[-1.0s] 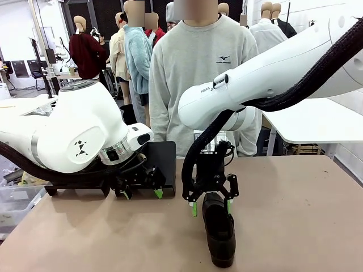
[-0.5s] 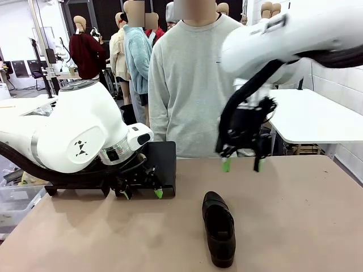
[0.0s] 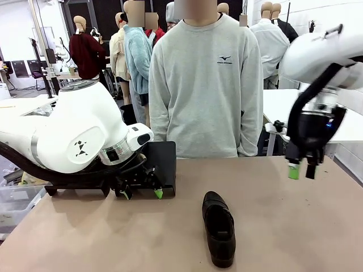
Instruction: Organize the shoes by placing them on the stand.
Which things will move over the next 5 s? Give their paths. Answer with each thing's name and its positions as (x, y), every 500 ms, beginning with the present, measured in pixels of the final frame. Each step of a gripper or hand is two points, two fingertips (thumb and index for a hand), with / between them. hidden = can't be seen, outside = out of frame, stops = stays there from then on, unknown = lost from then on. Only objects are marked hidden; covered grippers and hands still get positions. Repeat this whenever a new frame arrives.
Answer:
black leather shoe: (219, 229) (219, 229) (219, 229) (219, 229) (219, 229) (219, 229) (219, 229) (218, 230) (220, 218) (171, 169) (153, 147)
human hand: outside outside outside outside outside outside outside (219, 36)/(221, 28) (223, 6)/(226, 0) (222, 5)/(225, 0) (219, 70)/(221, 70)
robot's left gripper: (159, 197)/(132, 197) (181, 193)/(152, 193) (211, 205)/(178, 207) (217, 218)/(185, 220) (219, 227)/(188, 230) (217, 233)/(192, 236) (213, 235)/(202, 236) (207, 237)/(206, 237) (209, 224)/(208, 224) (154, 168)/(153, 168) (140, 161)/(139, 161)

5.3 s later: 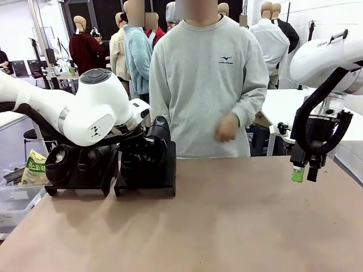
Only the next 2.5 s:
black leather shoe: (155, 145) (159, 149) (161, 153) (160, 157) stops
human hand: (216, 135)/(218, 141) (239, 160)/(242, 166) outside outside outside outside
robot's left gripper: (144, 159)/(143, 159) (150, 160)/(149, 160) (152, 163)/(151, 164) (152, 166)/(151, 166) (155, 164)/(143, 166) (161, 155)/(139, 159)

